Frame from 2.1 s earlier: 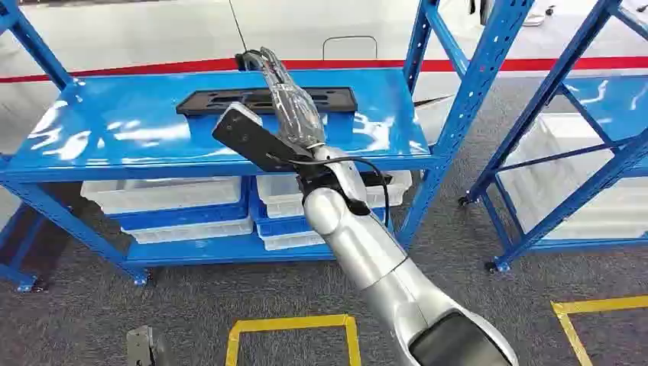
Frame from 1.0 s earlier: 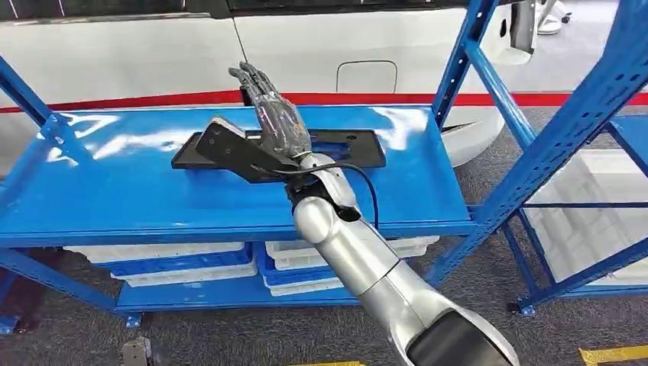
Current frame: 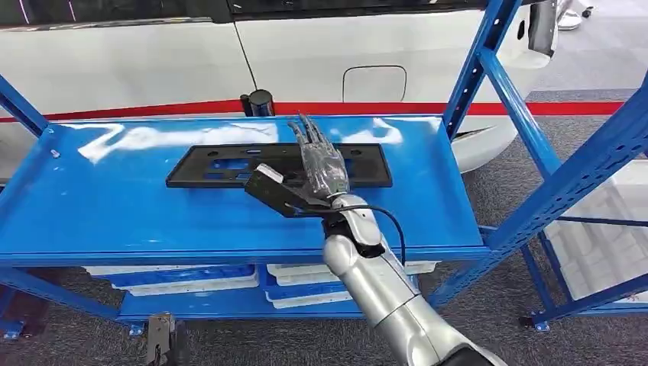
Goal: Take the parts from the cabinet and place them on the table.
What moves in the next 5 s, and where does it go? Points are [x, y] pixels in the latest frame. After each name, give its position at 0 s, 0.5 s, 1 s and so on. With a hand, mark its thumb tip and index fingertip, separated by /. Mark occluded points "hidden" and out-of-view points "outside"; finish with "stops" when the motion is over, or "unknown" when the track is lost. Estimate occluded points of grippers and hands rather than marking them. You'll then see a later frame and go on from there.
black plastic license plate bracket: [281, 166] [281, 166] [281, 166] [281, 166] [288, 167] [277, 130] [267, 93] [251, 65] [208, 70] [184, 72] [189, 72]
right robot hand: [287, 167]/[291, 122] [253, 225]/[250, 162] [282, 201]/[278, 143] [335, 188]/[331, 148] [349, 180]/[343, 164] [362, 150]/[354, 130] [375, 120]/[364, 96] [379, 97]/[367, 70] [350, 99]/[338, 75] [332, 103]/[321, 81] [332, 107]/[322, 85]
left robot hand: [183, 324]/[168, 317] [185, 324]/[169, 315] [189, 324]/[172, 315] [195, 312]/[180, 306] [200, 311]/[185, 305] [222, 310]/[204, 303] [243, 309]/[224, 300] [261, 309]/[239, 298] [262, 312]/[239, 297] [260, 315]/[236, 297] [252, 317]/[227, 297]

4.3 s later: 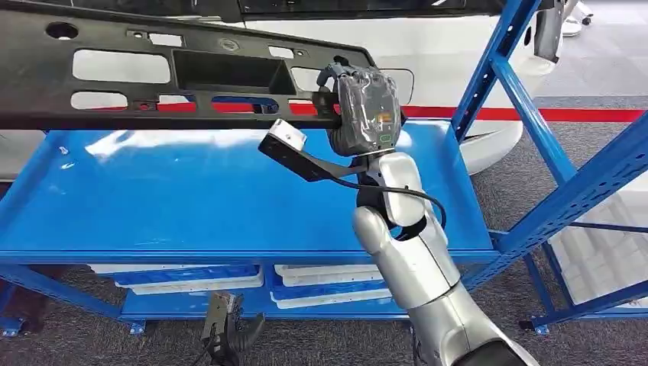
black plastic license plate bracket: [182, 73] [187, 72] [192, 71] [186, 65] [166, 50] [145, 34] [130, 44] [150, 66] [290, 70] [430, 73] [483, 83]
right robot hand: [332, 101]/[320, 79] [332, 105]/[322, 84] [332, 109]/[323, 88] [317, 108]/[309, 88] [278, 99]/[271, 79] [240, 90]/[233, 70] [232, 92]/[224, 72] [261, 105]/[254, 85] [364, 135]/[364, 119] [466, 165]/[474, 152] [490, 174]/[507, 163]
left robot hand: [263, 314]/[239, 296] [255, 316]/[230, 297] [248, 318]/[222, 298] [233, 323]/[206, 305] [209, 333]/[178, 321] [184, 343]/[151, 336] [178, 345]/[145, 341] [188, 342]/[157, 337] [205, 333]/[177, 327] [223, 324]/[196, 317] [223, 316]/[198, 307]

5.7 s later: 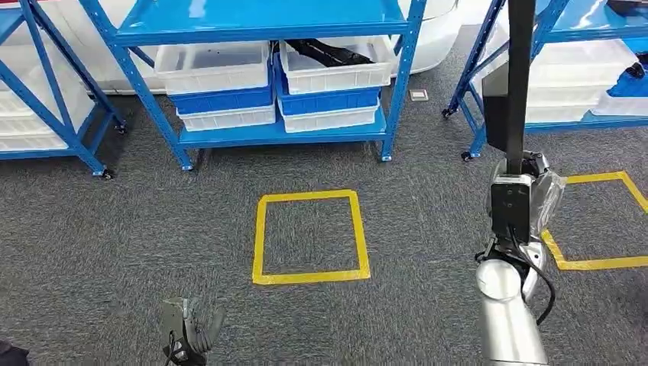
black plastic license plate bracket: [514, 73] [508, 63] [542, 56] [552, 56] [565, 56] [618, 116] [636, 139] [636, 151] [631, 156] [614, 133] [619, 137]
right robot hand: [500, 166]/[523, 159] [494, 156]/[516, 151] [500, 141]/[522, 142] [504, 140]/[529, 142] [503, 140]/[526, 140] [549, 182]/[571, 184] [564, 188]/[587, 190] [570, 200]/[592, 201] [568, 205]/[590, 207] [546, 188]/[569, 192] [556, 189]/[578, 192]
left robot hand: [223, 309]/[196, 300] [213, 308]/[185, 298] [211, 314]/[184, 303] [209, 311]/[181, 301] [206, 321]/[174, 308] [195, 321]/[168, 310] [198, 322]/[170, 310] [191, 313]/[161, 304] [180, 308]/[149, 301] [166, 312]/[133, 309] [168, 312]/[135, 307]

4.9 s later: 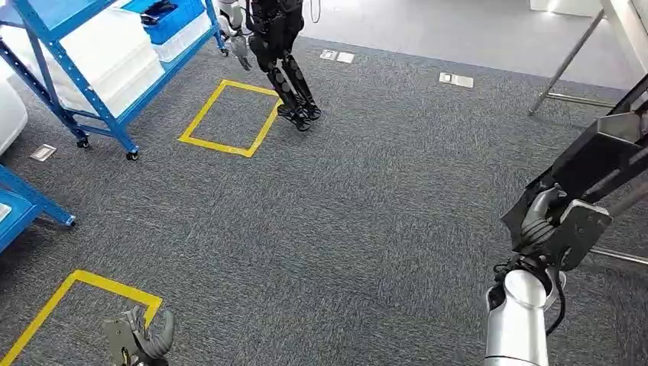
black plastic license plate bracket: [620, 138] [618, 135] [621, 134] [612, 120] [620, 127] [618, 136] [618, 141] [611, 137] [612, 141] [610, 142] [618, 142]
right robot hand: [557, 189]/[578, 192] [555, 187]/[576, 189] [562, 188]/[583, 190] [559, 188]/[585, 188] [571, 196]/[600, 196] [572, 202]/[605, 203] [577, 210]/[609, 210] [569, 212]/[603, 211] [571, 218]/[608, 217] [572, 218]/[605, 218] [582, 217]/[614, 217]
left robot hand: [169, 311]/[137, 306] [162, 314]/[128, 309] [165, 311]/[131, 307] [169, 310]/[137, 303] [176, 311]/[146, 304] [178, 316]/[148, 307] [179, 315]/[149, 304] [182, 318]/[154, 307] [186, 317]/[157, 305] stops

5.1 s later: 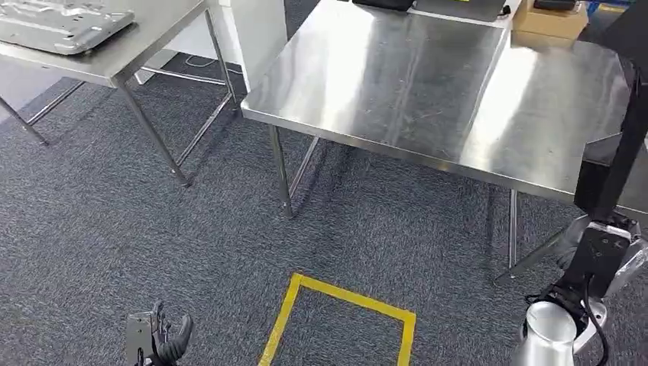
black plastic license plate bracket: [620, 142] [613, 131] [597, 130] [581, 128] [565, 126] [524, 145] [484, 163] [426, 119] [382, 131] [362, 136] [369, 154]
right robot hand: [584, 216]/[617, 217] [577, 209]/[610, 209] [575, 209]/[606, 206] [574, 209]/[603, 203] [572, 208]/[599, 199] [555, 212]/[573, 199] [538, 217]/[547, 199] [494, 161]/[497, 141] [444, 148]/[439, 129] [411, 143]/[403, 125] [412, 161]/[406, 141]
left robot hand: [188, 315]/[160, 300] [185, 316]/[158, 305] [186, 318]/[159, 305] [187, 319]/[160, 305] [188, 321]/[161, 304] [192, 327]/[166, 310] [195, 334]/[170, 316] [202, 334]/[180, 319] [205, 326]/[181, 319] [207, 318]/[182, 310] [207, 316]/[183, 310]

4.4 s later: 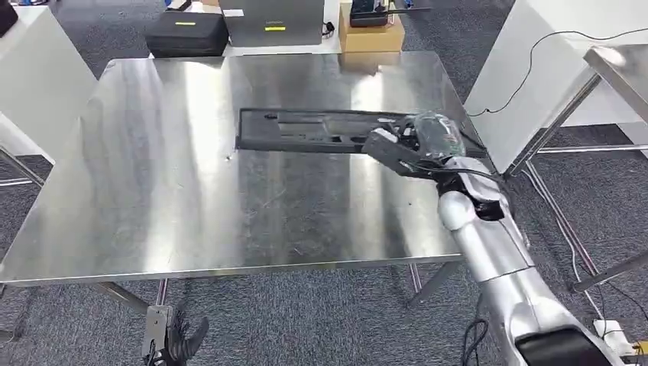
black plastic license plate bracket: [360, 132] [368, 150] [375, 168] [367, 162] [359, 161] [363, 159] [364, 144] [365, 128] [362, 110] [373, 92] [367, 73]
right robot hand: [411, 140]/[403, 122] [412, 157]/[405, 138] [413, 175]/[408, 154] [386, 162]/[399, 118] [434, 180]/[519, 138] [469, 244]/[565, 212] [481, 253]/[577, 222] [493, 262]/[589, 233] [492, 261]/[586, 232] [508, 267]/[592, 238] [540, 284]/[590, 240]
left robot hand: [207, 318]/[181, 310] [207, 316]/[183, 310] [207, 314]/[184, 309] [184, 324]/[169, 325] [156, 342]/[141, 349] outside outside outside outside outside outside

